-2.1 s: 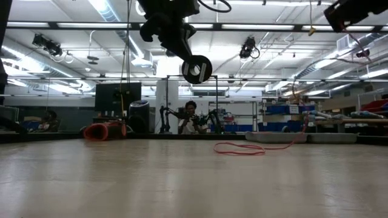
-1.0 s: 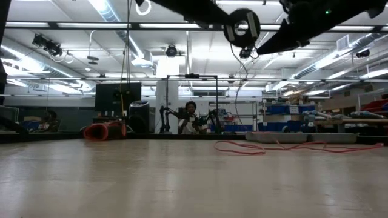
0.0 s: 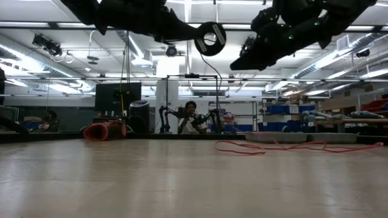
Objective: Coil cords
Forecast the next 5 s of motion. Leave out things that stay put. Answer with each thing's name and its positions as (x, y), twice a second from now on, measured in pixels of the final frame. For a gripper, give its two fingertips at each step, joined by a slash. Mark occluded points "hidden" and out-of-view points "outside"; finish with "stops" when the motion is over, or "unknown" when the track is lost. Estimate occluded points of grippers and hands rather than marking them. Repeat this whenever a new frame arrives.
black spool: (210, 39) (209, 40) (208, 41) (208, 42) (208, 42) (208, 41) (208, 41) (209, 36) (210, 12) (209, 4) (209, 4)
red cord: (272, 137) (272, 138) (272, 138) (272, 138) (272, 138) (272, 138) (272, 138) (272, 136) (275, 128) (271, 126) (269, 127)
robot's left gripper: (203, 35)/(203, 35) (201, 39)/(201, 39) (202, 38)/(202, 38) (201, 38)/(201, 38) (202, 37)/(202, 37) (201, 38)/(201, 38) (200, 40)/(200, 39) (191, 34)/(192, 32) (196, 47)/(198, 44) (202, 32)/(204, 27) (203, 28)/(205, 24)
robot's right gripper: (232, 66)/(231, 68) (220, 54)/(220, 55) (222, 58)/(221, 60) (220, 54)/(219, 54) (219, 53)/(219, 53) (217, 46)/(217, 47) (217, 47)/(217, 47) (218, 45)/(218, 45) (218, 18)/(218, 18) (218, 10)/(218, 10) (218, 9)/(218, 9)

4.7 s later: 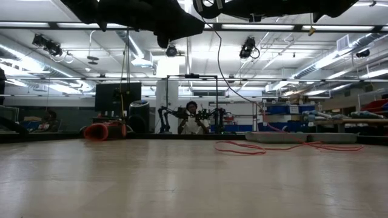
black spool: (209, 2) (209, 5) (210, 8) (211, 14) (213, 30) (208, 41) (199, 39) (203, 34) (221, 61) (229, 75) (213, 36)
red cord: (270, 126) (269, 127) (268, 128) (267, 128) (264, 127) (263, 126) (261, 131) (255, 137) (255, 134) (255, 131) (255, 136)
robot's left gripper: (203, 30)/(204, 25) (203, 29)/(205, 24) (203, 28)/(205, 23) (203, 30)/(203, 30) (193, 24)/(193, 24) (194, 17)/(194, 17) (200, 32)/(200, 32) (184, 80)/(184, 80) (179, 68)/(179, 68) (194, 29)/(194, 29) (196, 55)/(196, 55)
robot's right gripper: (218, 9)/(218, 9) (218, 13)/(218, 13) (218, 13)/(218, 13) (219, 19)/(219, 19) (223, 34)/(223, 34) (219, 44)/(219, 44) (207, 42)/(207, 42) (212, 36)/(212, 36) (237, 60)/(237, 60) (238, 72)/(238, 72) (222, 38)/(222, 38)

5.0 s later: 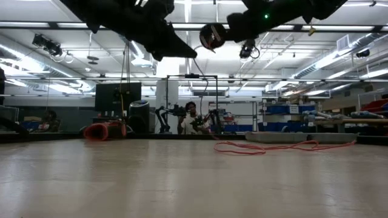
black spool: (213, 36) (215, 19) (227, 37) (239, 55) (230, 29) (225, 18) (228, 22) (221, 31) (207, 41) (200, 37) (197, 40)
red cord: (255, 136) (249, 136) (248, 131) (246, 126) (246, 131) (251, 132) (259, 129) (267, 128) stops
robot's left gripper: (196, 55)/(196, 55) (176, 82)/(177, 82) (177, 56)/(177, 56) (179, 14)/(179, 14) (173, 28)/(173, 28) (169, 58)/(169, 58) (169, 58)/(168, 59) (186, 29)/(185, 30) (189, 35)/(189, 39) (189, 35)/(189, 39) (192, 38)/(192, 38)
robot's right gripper: (222, 38)/(222, 38) (225, 23)/(225, 23) (252, 66)/(252, 66) (254, 60)/(254, 60) (239, 26)/(239, 26) (229, 10)/(229, 10) (242, 6)/(242, 6) (233, 33)/(233, 33) (217, 42)/(217, 42) (211, 38)/(211, 38) (207, 41)/(207, 41)

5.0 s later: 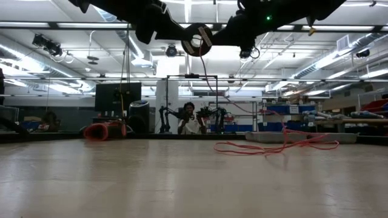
black spool: (197, 40) (195, 46) (187, 31) (189, 30) (190, 28) (190, 20) (190, 13) (192, 9) (194, 5) (191, 14) (191, 28)
red cord: (269, 129) (267, 131) (263, 134) (263, 134) (263, 134) (262, 132) (260, 131) (258, 131) (256, 131) (254, 130) (253, 129)
robot's left gripper: (192, 38)/(192, 38) (189, 43)/(189, 43) (181, 30)/(181, 30) (182, 29)/(182, 29) (184, 26)/(184, 26) (182, 11)/(182, 11) (175, 42)/(175, 42) (178, 45)/(178, 45) (186, 3)/(186, 3) (177, 11)/(177, 11) (183, 29)/(183, 29)
robot's right gripper: (207, 41)/(207, 41) (213, 43)/(214, 41) (218, 45)/(218, 47) (210, 47)/(210, 52) (200, 51)/(201, 56) (202, 57)/(202, 57) (196, 27)/(196, 27) (245, 50)/(245, 50) (228, 76)/(228, 76) (231, 86)/(232, 86) (262, 62)/(260, 65)

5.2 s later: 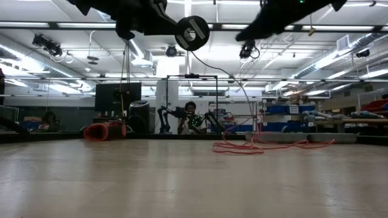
black spool: (192, 33) (194, 27) (195, 26) (195, 24) (195, 25) (195, 25) (192, 31) (193, 34) (201, 38) (210, 38) (214, 37)
robot's left gripper: (184, 32)/(184, 32) (187, 26)/(187, 26) (188, 23)/(188, 23) (188, 23)/(188, 23) (189, 21)/(189, 21) (188, 24)/(188, 24) (186, 27)/(186, 27) (186, 29)/(186, 29) (183, 27)/(183, 27) (183, 42)/(184, 40) (195, 62)/(197, 60)
robot's right gripper: (237, 38)/(237, 39) (209, 32)/(209, 31) (212, 44)/(213, 43) (210, 33)/(210, 33) (211, 39)/(211, 38) (207, 29)/(208, 28) (202, 29)/(202, 28) (203, 32)/(203, 32) (212, 28)/(212, 28) (221, 41)/(221, 41) (226, 41)/(226, 41)

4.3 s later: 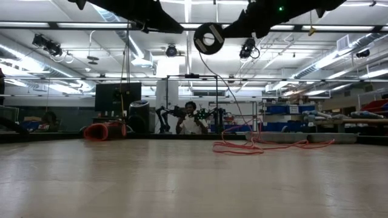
black spool: (209, 38) (212, 38) (216, 37) (219, 38) (220, 44) (223, 50) (224, 53) (222, 52) (220, 52) (218, 47) (211, 30)
red cord: (253, 130) (253, 130) (253, 130) (252, 131) (250, 131) (248, 131) (246, 131) (243, 133) (240, 134) (241, 131) (241, 129)
robot's left gripper: (182, 31)/(183, 29) (189, 62)/(191, 61) (203, 62)/(206, 60) (208, 59)/(211, 56) (206, 60)/(206, 60) (201, 46)/(201, 46) (206, 30)/(206, 30) (195, 57)/(195, 57) (174, 71)/(174, 71) (201, 39)/(201, 39) (193, 61)/(193, 61)
robot's right gripper: (219, 36)/(219, 35) (223, 44)/(223, 44) (229, 37)/(229, 37) (228, 36)/(228, 36) (229, 41)/(229, 41) (235, 56)/(235, 56) (227, 46)/(227, 46) (210, 32)/(210, 32) (218, 30)/(218, 30) (233, 52)/(233, 52) (218, 20)/(218, 20)

